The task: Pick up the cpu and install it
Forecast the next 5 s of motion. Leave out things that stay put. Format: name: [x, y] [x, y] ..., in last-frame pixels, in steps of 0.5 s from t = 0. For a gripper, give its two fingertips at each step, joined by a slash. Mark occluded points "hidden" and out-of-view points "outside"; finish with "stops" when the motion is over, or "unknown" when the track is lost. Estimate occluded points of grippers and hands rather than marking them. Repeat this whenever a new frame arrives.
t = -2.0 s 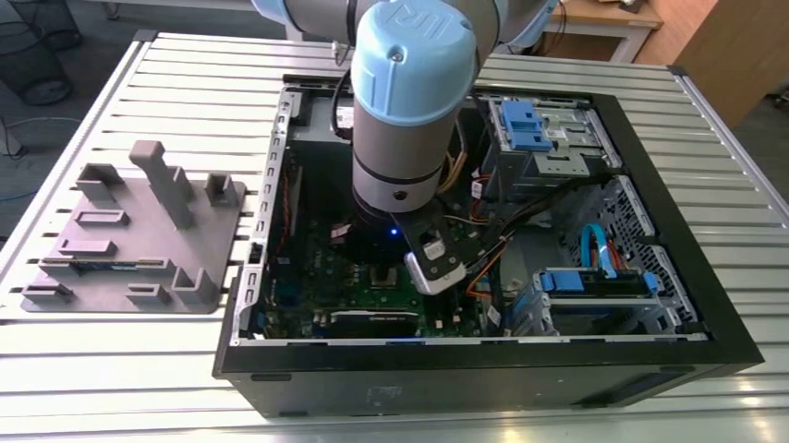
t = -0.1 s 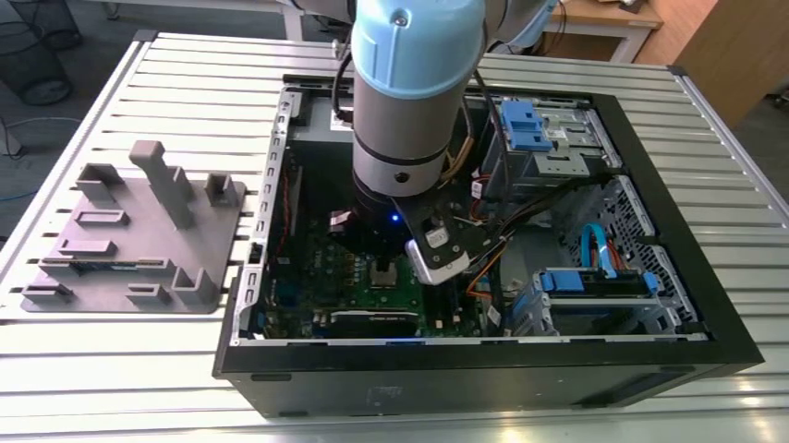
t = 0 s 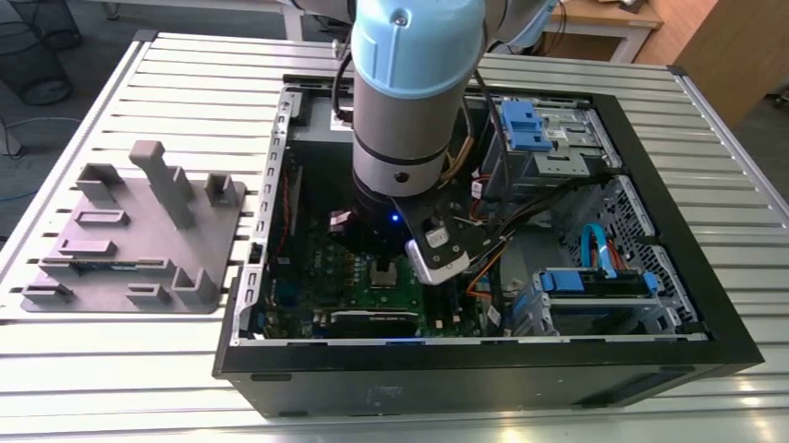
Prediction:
gripper: [389, 271]/[388, 271] [389, 271]/[388, 271] [389, 269]/[388, 269] [389, 268]/[388, 268] [389, 268]/[388, 268] [389, 267]/[388, 267] [389, 267]/[389, 267] [397, 267]/[396, 267] [407, 267]/[406, 267] [416, 264]/[416, 264] [421, 259]/[421, 259]

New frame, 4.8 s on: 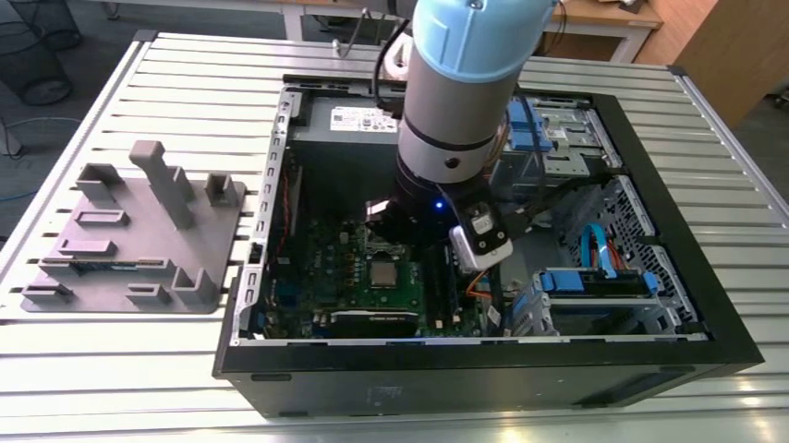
gripper: [419, 261]/[419, 261] [423, 256]/[423, 256] [425, 250]/[425, 250] [426, 243]/[426, 243] [428, 239]/[428, 239] [428, 239]/[427, 239] [427, 239]/[427, 239] [427, 240]/[427, 240] [427, 239]/[427, 239] [427, 235]/[426, 235] [425, 229]/[425, 229]

